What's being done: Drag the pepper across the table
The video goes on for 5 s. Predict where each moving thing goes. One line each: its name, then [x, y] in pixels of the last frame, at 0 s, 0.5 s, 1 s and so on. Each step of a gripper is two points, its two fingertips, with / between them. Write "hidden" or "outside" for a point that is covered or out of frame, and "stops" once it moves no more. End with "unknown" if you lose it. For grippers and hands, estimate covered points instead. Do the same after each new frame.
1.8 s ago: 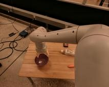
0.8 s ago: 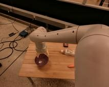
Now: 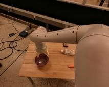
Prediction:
robot's right gripper: [38, 57]/[49, 56] [38, 57]/[49, 56] [40, 56]/[50, 55] [45, 53]/[54, 54] [50, 54]/[60, 56] [56, 56]/[65, 58] [60, 59]/[70, 62] [63, 62]/[72, 66] [64, 63]/[73, 68] [64, 64]/[72, 69] [65, 64]/[73, 69]

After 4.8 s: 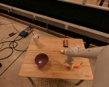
orange pepper: [75, 66] [75, 66] [75, 66] [75, 66] [75, 66] [75, 66] [75, 66] [75, 66] [74, 65] [73, 65] [72, 67]
robot's right gripper: [64, 64]/[72, 69] [65, 64]/[74, 69] [66, 64]/[74, 69] [66, 64]/[74, 69] [66, 64]/[74, 69] [66, 64]/[74, 69] [66, 64]/[74, 69] [67, 64]/[75, 69] [69, 65]/[74, 68] [71, 67]/[72, 67] [72, 69]/[73, 70]

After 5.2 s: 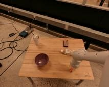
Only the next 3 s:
orange pepper: [73, 68] [70, 76] [67, 84] hidden hidden hidden hidden
robot's right gripper: [72, 71]/[72, 72] [70, 79]/[71, 79] outside outside outside outside outside

